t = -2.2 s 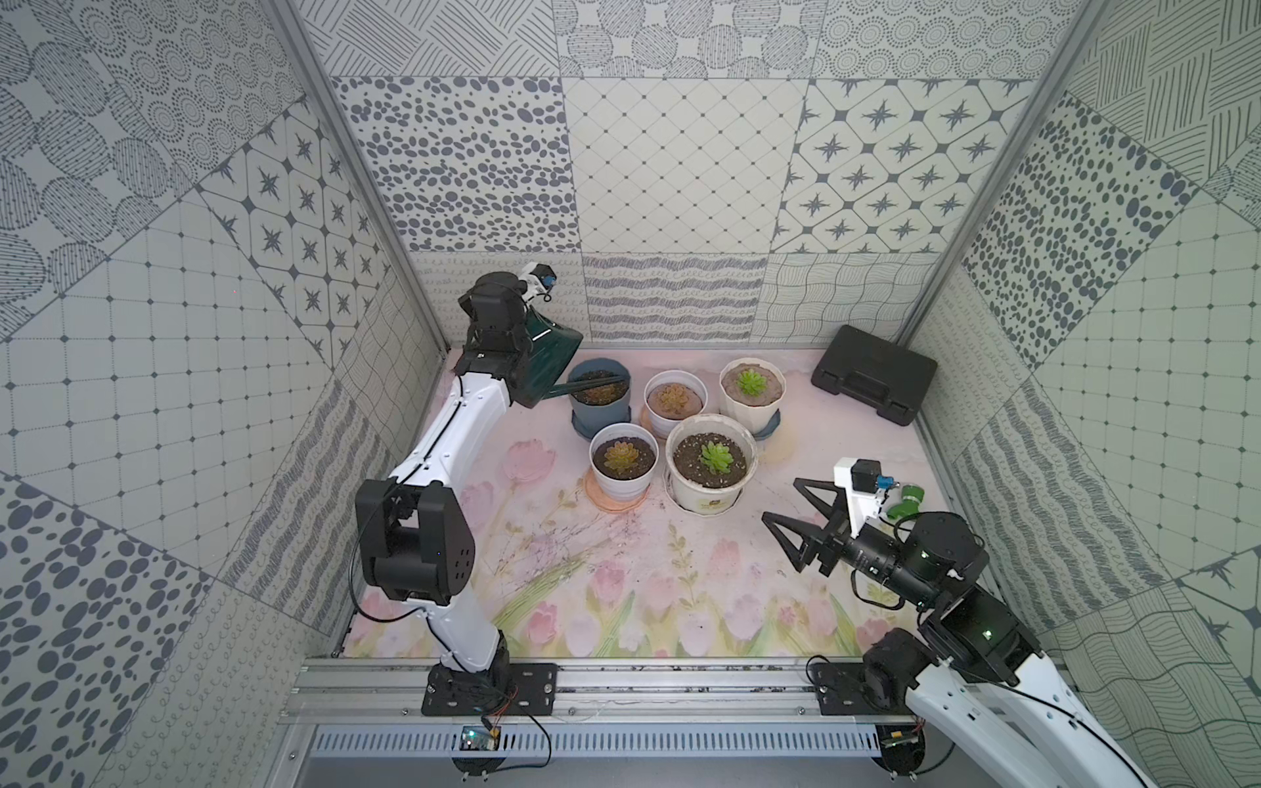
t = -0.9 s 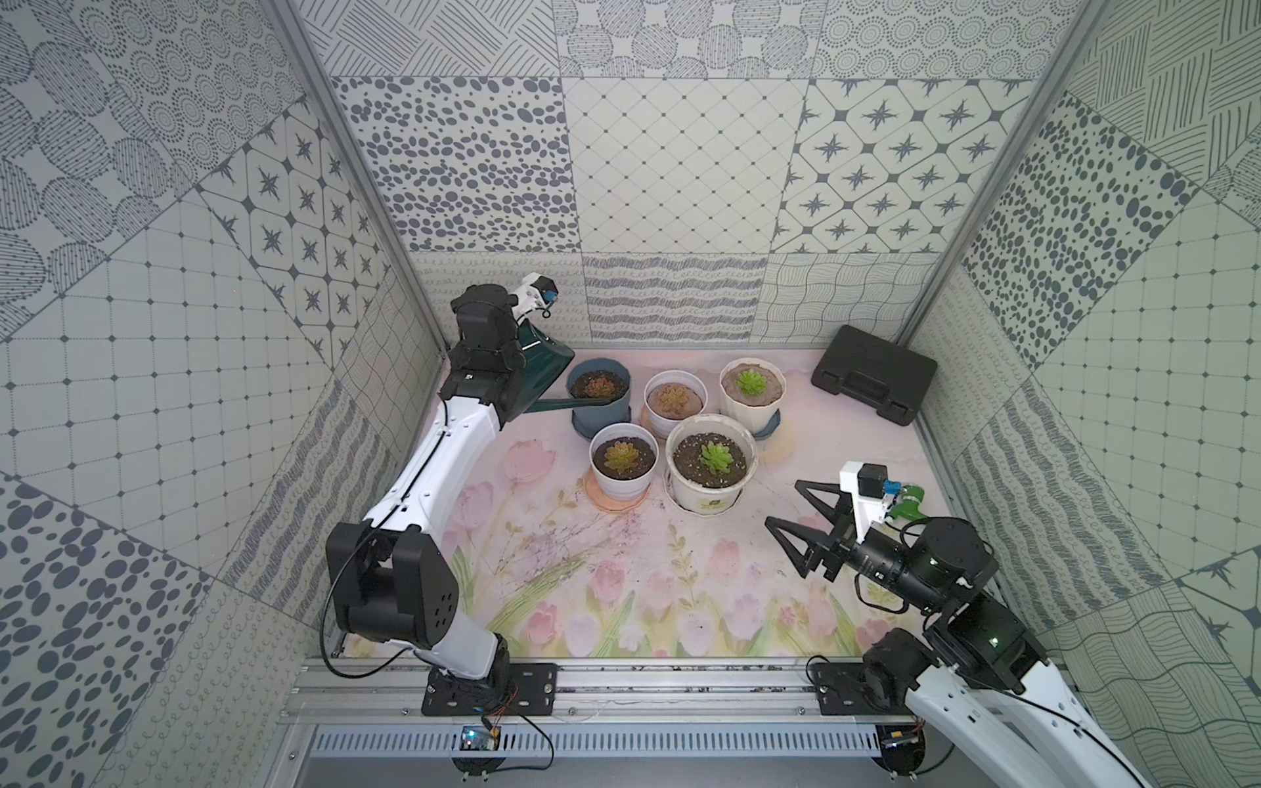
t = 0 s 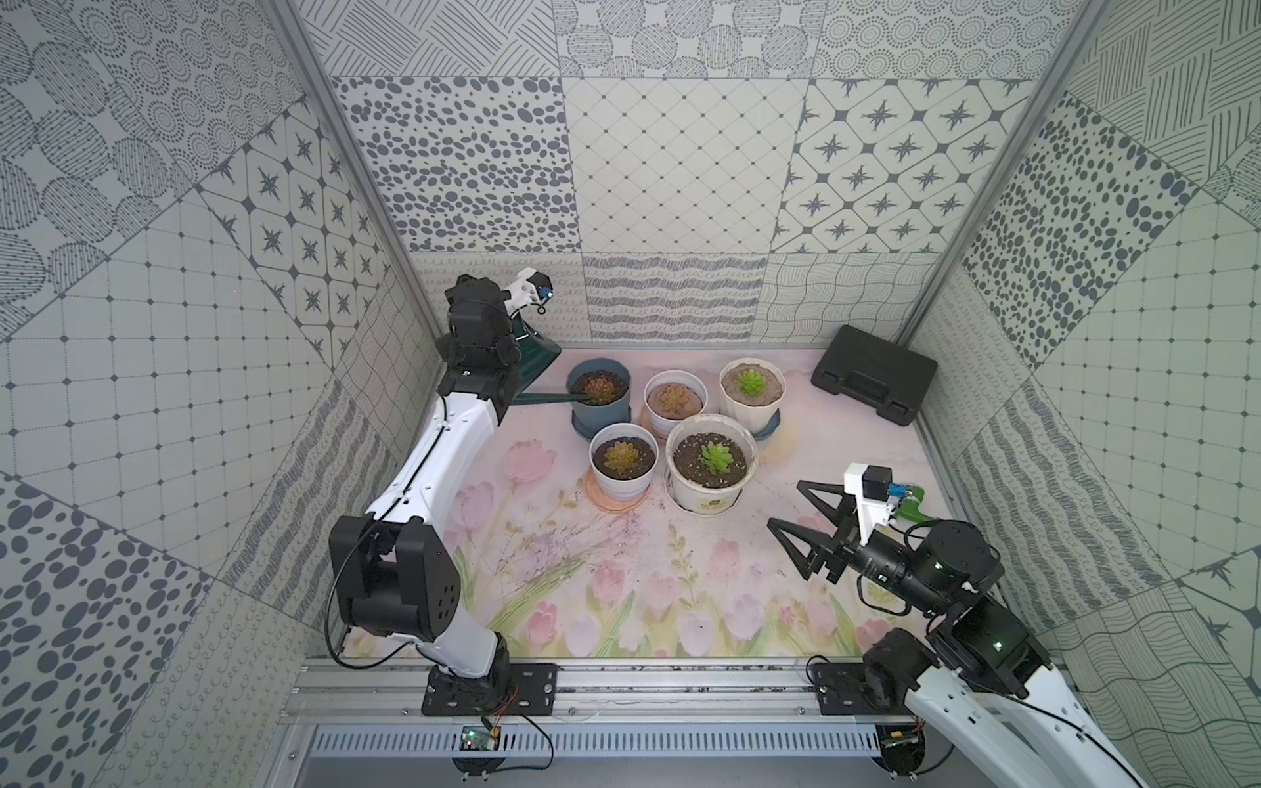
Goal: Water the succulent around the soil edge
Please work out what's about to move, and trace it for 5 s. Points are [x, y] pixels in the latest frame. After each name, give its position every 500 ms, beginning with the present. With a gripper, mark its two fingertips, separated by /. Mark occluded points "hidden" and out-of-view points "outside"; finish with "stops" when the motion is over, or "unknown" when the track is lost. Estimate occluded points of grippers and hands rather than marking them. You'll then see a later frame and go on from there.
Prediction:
dark green watering can: [516, 364] [510, 353] [513, 343] [528, 336] [548, 335] [558, 345] [546, 351] [527, 354] [518, 348] [524, 337] [540, 340]
robot's left gripper: [465, 276]/[467, 281] [466, 260]/[468, 265] [468, 252]/[470, 257] [489, 244]/[491, 248] [512, 241]/[514, 246] [523, 254]/[525, 259] [512, 260]/[514, 264] [482, 259]/[484, 265] [480, 256]/[481, 261] [486, 245]/[488, 250] [494, 234]/[497, 239]
robot's right gripper: [768, 521]/[796, 486] [766, 520]/[794, 485] [764, 518]/[792, 485] [764, 518]/[792, 484] [762, 519]/[791, 486] [762, 520]/[791, 487] [764, 520]/[792, 487] [763, 527]/[788, 490] [752, 514]/[776, 478] [722, 502]/[746, 468] [720, 496]/[747, 462]

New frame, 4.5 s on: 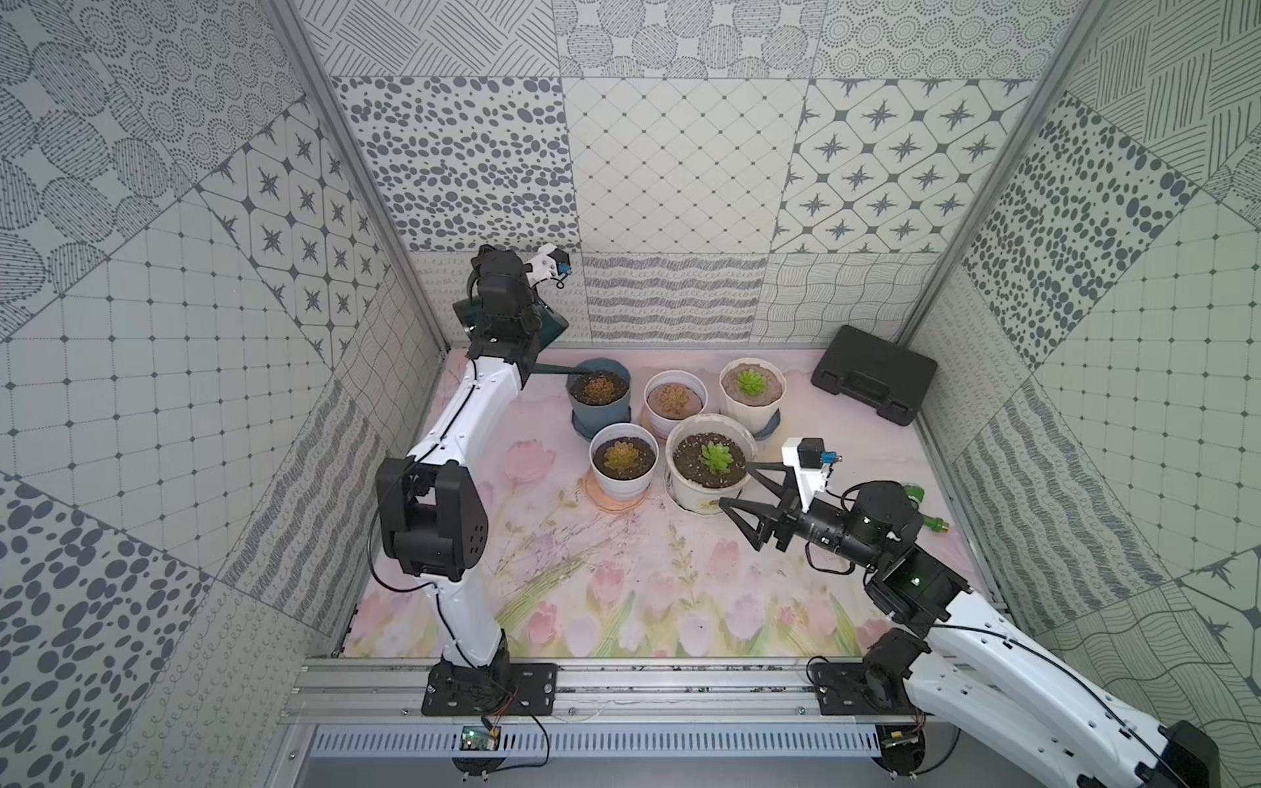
dark green watering can: [524, 335] [541, 341] [558, 347] [586, 379] [621, 423] [675, 461] [806, 470] [755, 548] [728, 553] stops
robot's left gripper: [487, 244]/[488, 249] [496, 235]/[499, 240] [465, 283]/[472, 285] [488, 415]/[495, 413] [513, 445]/[520, 443] [529, 453]/[576, 449] [526, 464]/[583, 471] [476, 489]/[536, 497] stops
robot's right gripper: [721, 502]/[746, 468] [721, 494]/[749, 460] [748, 460]/[786, 433] [712, 418]/[750, 400] [666, 375]/[699, 369] [747, 402]/[756, 402] [899, 434]/[910, 437] [828, 481]/[836, 479] [789, 494]/[795, 491] [779, 491]/[786, 488] [778, 499]/[815, 488]

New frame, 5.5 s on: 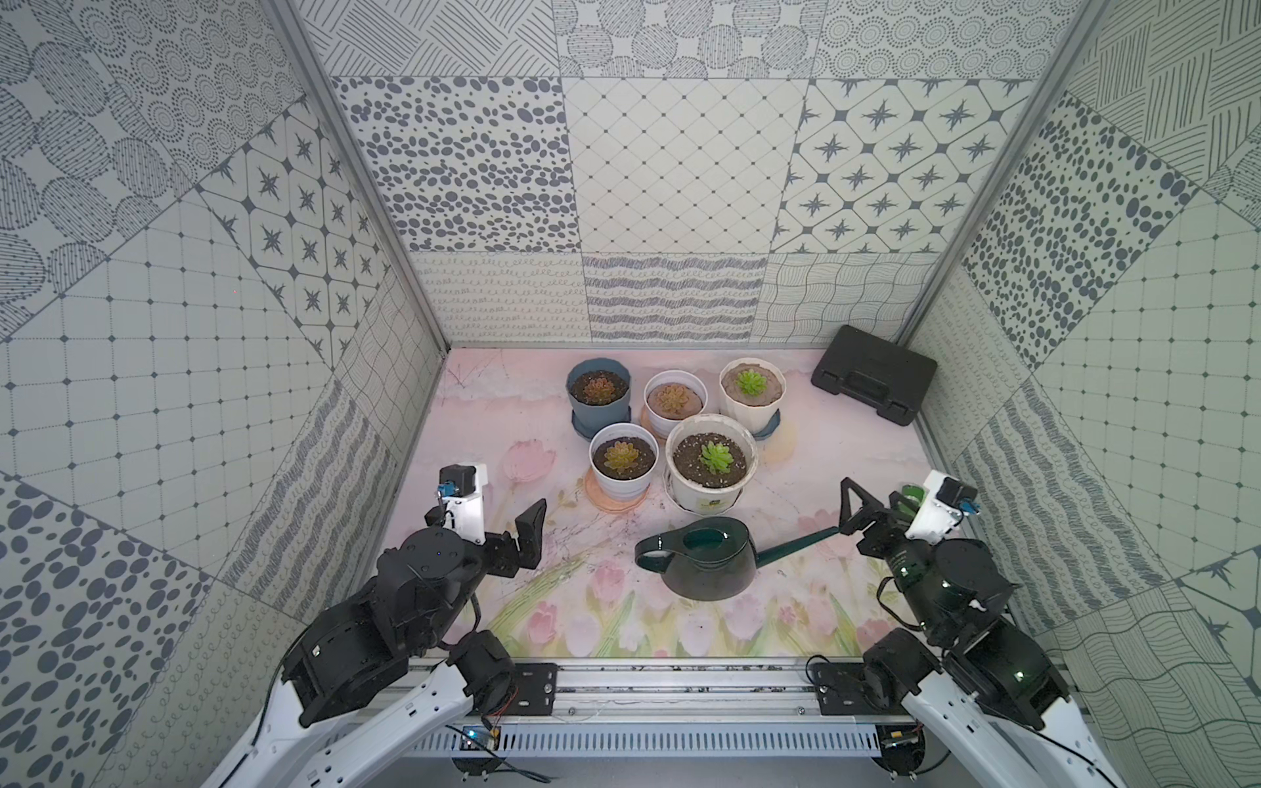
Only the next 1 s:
robot's left gripper: [482, 495]/[543, 502] [501, 442]/[564, 442] [483, 479]/[532, 469]
robot's right gripper: [845, 480]/[891, 494] [881, 409]/[942, 428] [862, 470]/[910, 491]

